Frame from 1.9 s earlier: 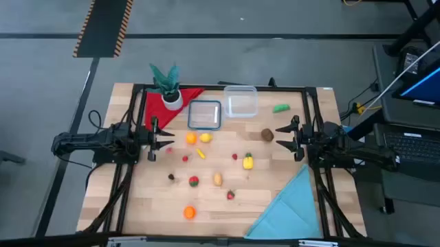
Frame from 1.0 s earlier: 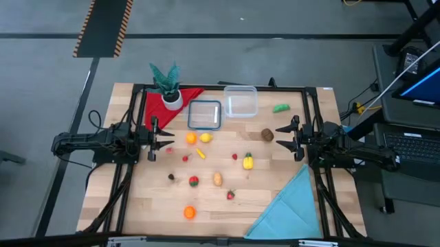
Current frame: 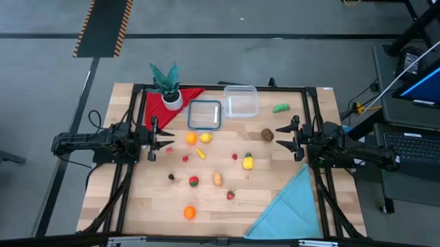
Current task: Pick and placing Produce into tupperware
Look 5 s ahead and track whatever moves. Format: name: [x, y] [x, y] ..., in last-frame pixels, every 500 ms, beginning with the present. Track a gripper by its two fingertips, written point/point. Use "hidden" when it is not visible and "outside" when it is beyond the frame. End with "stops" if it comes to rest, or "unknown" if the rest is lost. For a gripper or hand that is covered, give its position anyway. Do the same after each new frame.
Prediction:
robot's left gripper: [175, 136]/[175, 142] [175, 136]/[175, 142] [175, 136]/[175, 142] [175, 136]/[175, 141] [176, 137]/[176, 142] [179, 126]/[180, 131] [188, 112]/[189, 117] [190, 107]/[192, 111] stops
robot's right gripper: [276, 142]/[276, 131] [276, 142]/[276, 131] [276, 142]/[276, 131] [276, 142]/[275, 131] [275, 139]/[275, 129] [274, 131]/[276, 121] [271, 122]/[274, 112] [274, 113]/[281, 104] [276, 121]/[281, 112] [277, 121]/[282, 111] [283, 115]/[286, 108]

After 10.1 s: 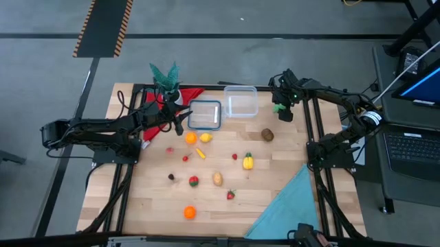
green toy cucumber: [281, 108] [281, 108] [281, 108] [280, 109] [280, 109] [278, 108] [275, 104] [272, 96] [268, 93] [268, 91] [266, 99]
robot's right gripper: [278, 113]/[279, 102] [276, 112]/[279, 102] [279, 114]/[280, 104] [281, 116]/[282, 106] [282, 116]/[283, 109] [280, 113]/[281, 108] [274, 111]/[276, 107] [271, 103]/[272, 99] [267, 99]/[269, 96] [272, 87]/[274, 84] [263, 101]/[265, 97]

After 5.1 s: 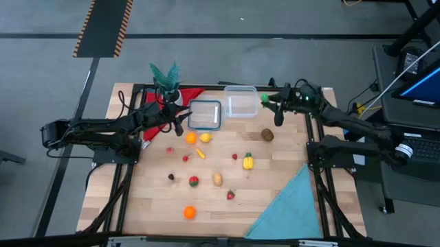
green toy cucumber: [265, 100] [262, 108] [261, 110] [259, 104] [255, 101] [243, 87] [247, 86] [249, 90] [244, 94] [242, 96] [244, 99]
robot's right gripper: [261, 103]/[263, 98] [258, 112]/[259, 107] [257, 115]/[258, 110] [255, 108]/[257, 103] [251, 103]/[253, 99] [240, 90]/[243, 86] [245, 90]/[248, 87] [248, 96]/[251, 92] [244, 100]/[247, 97] [241, 101]/[243, 98] [245, 102]/[248, 99]

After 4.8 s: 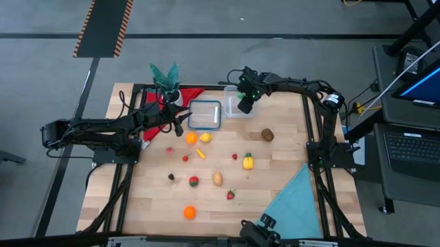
robot's left gripper: [190, 109]/[192, 113] [190, 109]/[192, 113] [190, 109]/[192, 113] [190, 108]/[192, 112] [191, 110]/[193, 115] [191, 121]/[193, 130] [188, 132]/[190, 141] [190, 134]/[192, 143] stops
robot's right gripper: [245, 102]/[247, 99] [244, 103]/[248, 98] [243, 101]/[247, 96] [237, 98]/[240, 93] [243, 113]/[245, 107] [242, 115]/[244, 108] [242, 115]/[244, 109] [243, 116]/[245, 110] [244, 119]/[246, 112] stops

